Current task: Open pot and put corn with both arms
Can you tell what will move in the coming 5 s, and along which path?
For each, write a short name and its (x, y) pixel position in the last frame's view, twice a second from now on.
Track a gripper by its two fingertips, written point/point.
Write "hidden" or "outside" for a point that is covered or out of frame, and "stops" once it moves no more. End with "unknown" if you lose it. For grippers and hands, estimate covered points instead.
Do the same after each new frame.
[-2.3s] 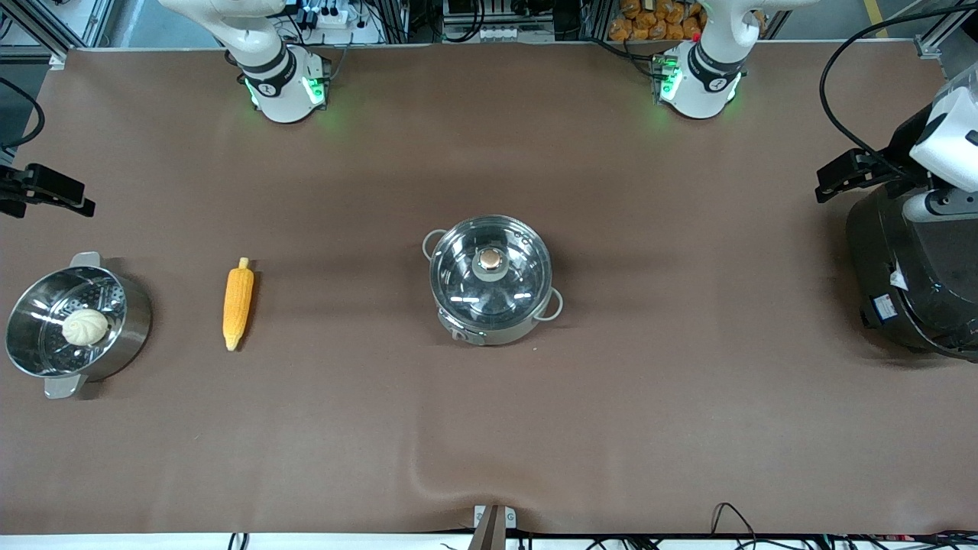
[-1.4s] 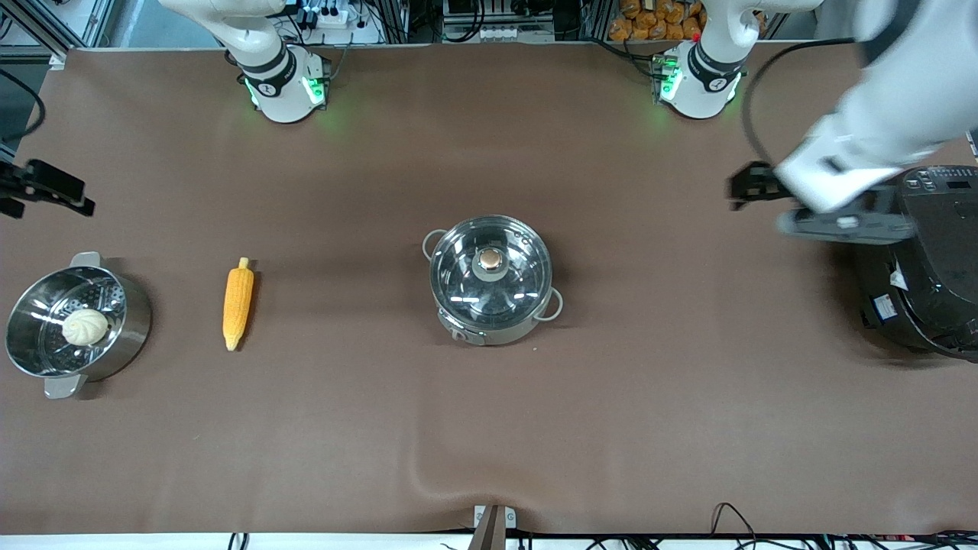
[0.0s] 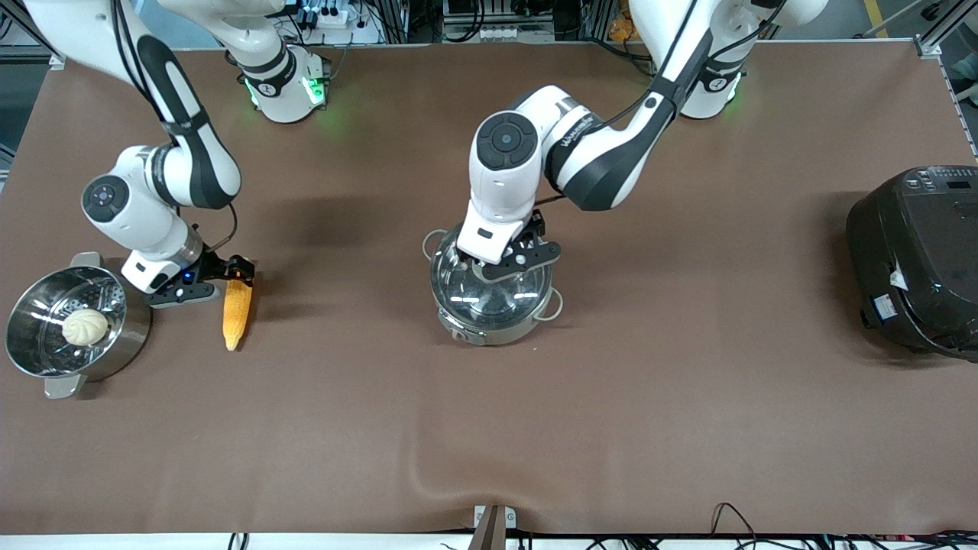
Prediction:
yellow corn cob: (237, 304) (237, 304) (233, 305) (224, 300) (221, 297) (219, 296) (233, 295) (250, 293) (264, 289) (316, 283) (430, 270)
glass pot lid with knob: (491, 270) (491, 270) (491, 270) (491, 270) (491, 270) (491, 270) (491, 270) (492, 271) (495, 272) (540, 278) (653, 295)
robot's left gripper: (476, 260)/(521, 244) (472, 264)/(516, 250) (472, 267)/(514, 252) (476, 267)/(513, 255) (474, 263)/(506, 253) (476, 263)/(506, 254) (476, 264)/(506, 255) (477, 266)/(501, 259) (477, 266)/(500, 260) (507, 252)/(533, 246) (644, 283)/(674, 281)
robot's right gripper: (207, 290)/(248, 283) (216, 294)/(254, 288) (224, 299)/(243, 295) (218, 290)/(233, 287) (214, 284)/(230, 280) (211, 284)/(227, 280) (216, 283)/(232, 279) (265, 274)/(282, 272) (264, 274)/(282, 273) (287, 268)/(305, 265) (424, 237)/(441, 237)

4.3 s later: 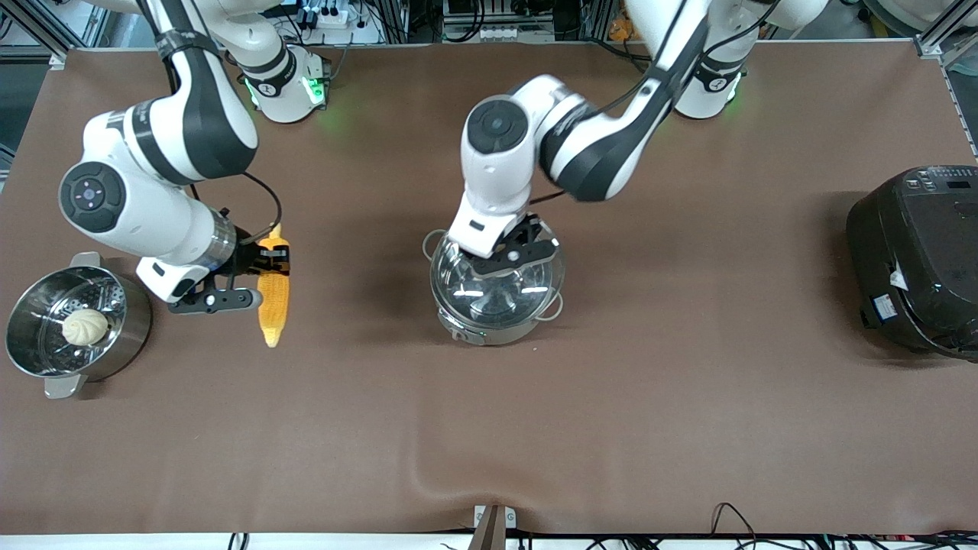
yellow corn cob: (272, 287) (386, 275) (462, 269) (473, 273) (484, 277) stops
glass pot lid with knob: (497, 272) (610, 289) (686, 301) (698, 304) (710, 308) stops
robot's left gripper: (485, 260)/(509, 254) (589, 265)/(619, 261) (699, 309)/(727, 308) (707, 310)/(730, 310) (711, 302)/(735, 302) (761, 330)/(811, 327) (811, 279)/(872, 275) (821, 234)/(886, 231) (819, 216)/(884, 212) (821, 202)/(886, 199) (822, 203)/(886, 200)
robot's right gripper: (268, 271)/(286, 270) (361, 248)/(379, 247) (483, 238)/(499, 240) (483, 246)/(499, 248) (475, 254)/(505, 258) (434, 257)/(480, 263) (284, 253)/(338, 260) (148, 219)/(201, 226) (103, 229)/(162, 231) (80, 235)/(142, 231) (66, 229)/(128, 223)

